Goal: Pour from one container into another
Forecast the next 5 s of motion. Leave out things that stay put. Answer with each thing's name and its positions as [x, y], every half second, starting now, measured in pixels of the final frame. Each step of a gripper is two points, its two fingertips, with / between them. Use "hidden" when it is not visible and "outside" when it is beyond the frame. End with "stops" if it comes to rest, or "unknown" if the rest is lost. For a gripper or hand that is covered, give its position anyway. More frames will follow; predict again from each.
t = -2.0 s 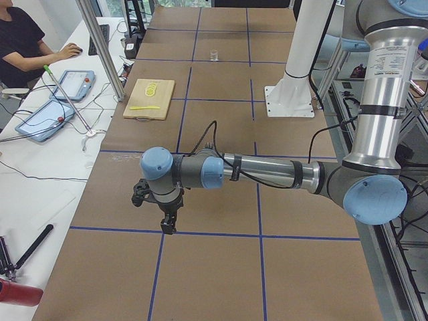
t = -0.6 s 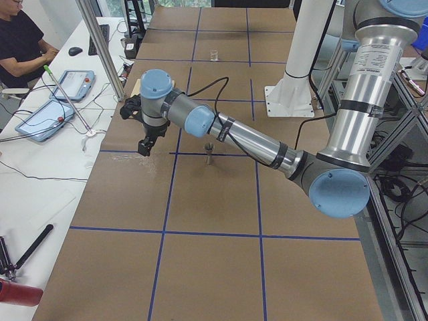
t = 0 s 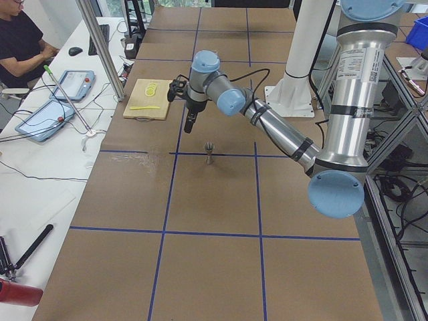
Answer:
robot's left gripper: [187, 133]/[193, 117] [211, 132]/[214, 117] [227, 141]/[227, 126] [235, 152]/[234, 138] [230, 158]/[228, 144] [225, 157]/[224, 144] [223, 156]/[221, 143] [219, 159]/[217, 146] [213, 161]/[212, 147] [210, 161]/[208, 148] [208, 161]/[206, 149]
robot's right gripper: [207, 4]/[206, 0] [206, 3]/outside [214, 2]/outside [220, 2]/outside [221, 10]/[222, 5] [222, 21]/[223, 15] [225, 31]/[226, 25] [227, 35]/[228, 28] [228, 37]/[229, 30] stops

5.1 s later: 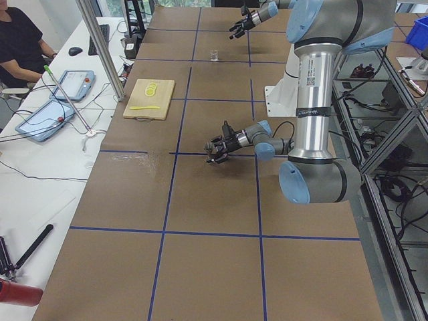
steel jigger: [209, 153] [209, 153] [209, 151] [208, 145] [207, 140] [206, 138] [205, 136] stops
robot's left gripper: [207, 162]/[205, 150] [205, 161]/[203, 151] [204, 161]/[203, 154] [203, 153]/[203, 150] [203, 144]/[202, 141] [202, 142]/[201, 139] [201, 141]/[200, 138] stops
robot's right gripper: [230, 39]/[229, 32] [230, 40]/[230, 33] [230, 40]/[230, 33] [231, 41]/[230, 34] [231, 43]/[230, 37] [230, 51]/[229, 44] [223, 53]/[223, 46] [217, 57]/[219, 49] [215, 59]/[216, 51] stops

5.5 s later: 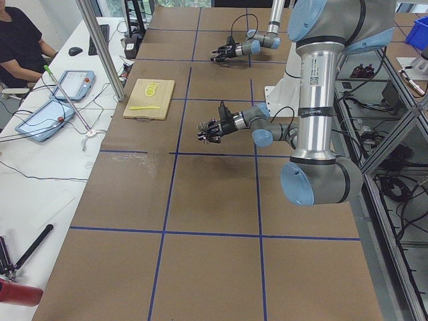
steel jigger: [203, 134] [203, 131] [204, 124] [206, 109] [207, 95] [209, 88] [211, 82] [211, 79] [210, 77] stops
small clear glass cup: [214, 56] [213, 54] [212, 52] [210, 52] [207, 53] stops
robot's left gripper: [199, 139]/[198, 136] [199, 138]/[198, 134] [198, 128]/[198, 125] [201, 113]/[201, 110] [203, 100]/[204, 98] [205, 89]/[207, 87] [207, 85]/[209, 83] [207, 83]/[209, 81] [206, 81]/[207, 80] [205, 78]/[207, 76] [206, 77]/[208, 75]
robot's right gripper: [211, 61]/[212, 54] [209, 59]/[210, 55] [208, 56]/[208, 52] [207, 56]/[206, 51] [204, 59]/[202, 54] stops

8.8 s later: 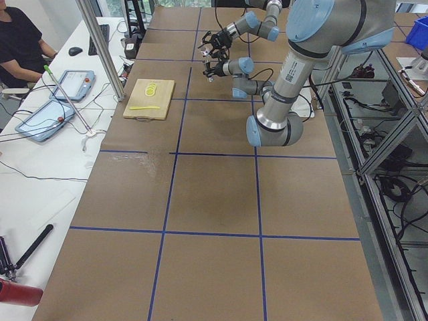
steel jigger: [209, 71] [209, 71] [209, 71] [209, 71] [209, 70] [208, 70] [207, 69] [205, 71] [201, 78] [192, 97] [190, 117]
small clear glass cup: [205, 50] [205, 49] [204, 48] [204, 48] [203, 47] [202, 46] [200, 42] [199, 35] [201, 31] [205, 29] [206, 31]
robot's left gripper: [204, 74]/[206, 72] [204, 74]/[206, 72] [204, 74]/[206, 73] [204, 74]/[206, 73] [204, 74]/[206, 72] [204, 72]/[206, 71] [203, 71]/[205, 69] [200, 74]/[203, 72] [198, 82]/[200, 80] [189, 103]/[190, 101] [182, 120]/[183, 117]
robot's right gripper: [202, 57]/[198, 50] [201, 56]/[197, 49] [201, 54]/[197, 47] [201, 54]/[196, 46] [201, 53]/[196, 46] [200, 53]/[196, 45] [197, 49]/[193, 41] [195, 40]/[193, 32] [199, 36]/[198, 30] [202, 33]/[203, 27] [203, 33]/[204, 29]

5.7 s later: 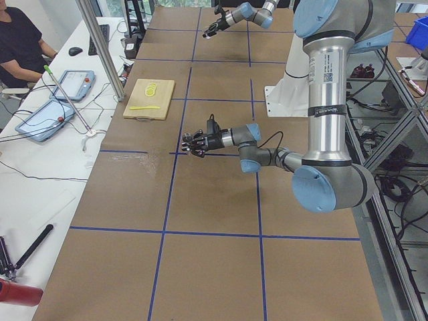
steel jigger: [187, 143] [194, 145] [201, 146] [205, 147] [206, 148] [207, 149] stops
small clear glass cup: [207, 35] [209, 37] [210, 40] [212, 42] [213, 43] [213, 44] stops
robot's left gripper: [182, 150]/[183, 146] [193, 155]/[193, 152] [197, 155]/[197, 152] [199, 152]/[199, 149] [201, 152]/[201, 149] [201, 153]/[201, 150] [202, 154]/[201, 149] [202, 155]/[202, 148] [205, 160]/[205, 146] [208, 159]/[208, 146] [212, 159]/[213, 146]
robot's right gripper: [203, 38]/[204, 34] [206, 41]/[207, 38] [207, 43]/[208, 40] [208, 44]/[209, 41] [209, 45]/[210, 42] stops

